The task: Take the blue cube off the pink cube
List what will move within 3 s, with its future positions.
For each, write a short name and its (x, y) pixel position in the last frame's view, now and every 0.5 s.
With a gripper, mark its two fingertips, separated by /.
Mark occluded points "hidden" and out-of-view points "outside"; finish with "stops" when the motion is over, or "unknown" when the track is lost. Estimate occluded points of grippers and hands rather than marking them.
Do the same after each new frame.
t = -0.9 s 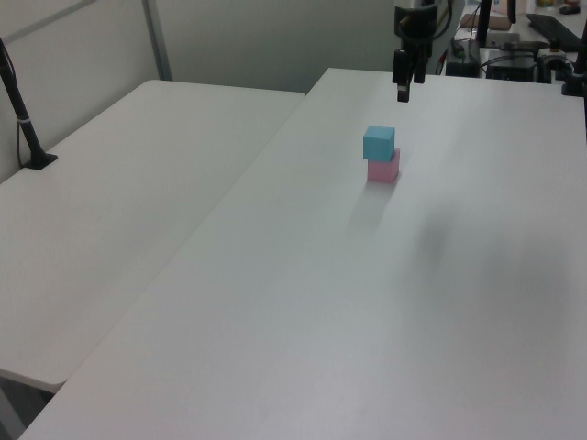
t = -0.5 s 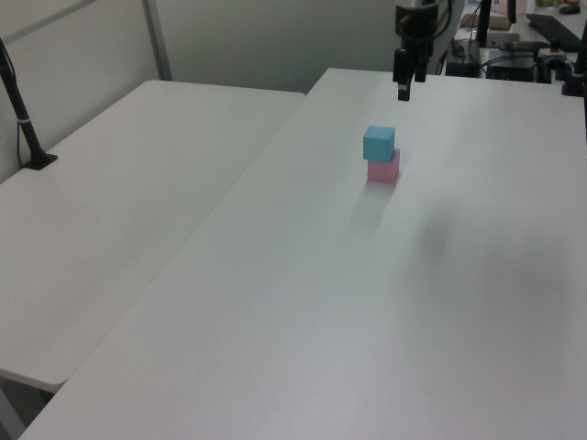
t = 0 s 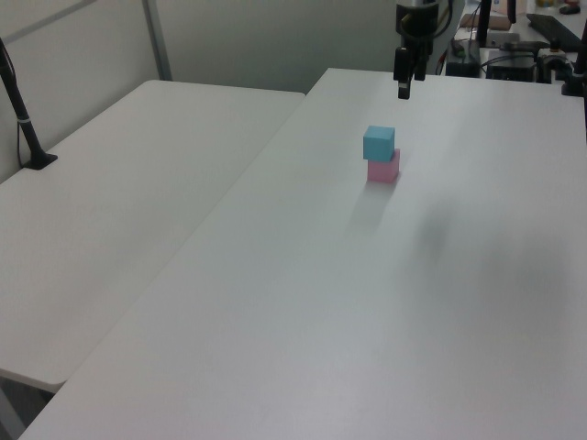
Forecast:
blue cube: (379, 144) (379, 144) (379, 144) (379, 144) (365, 155) (360, 198) (362, 203)
gripper: (418, 81)/(404, 99) (407, 94)/(395, 111) (396, 122)/(384, 141) (389, 133)/(381, 147) (377, 141)/(371, 152) (368, 176)/(361, 194) (376, 138)/(365, 160)

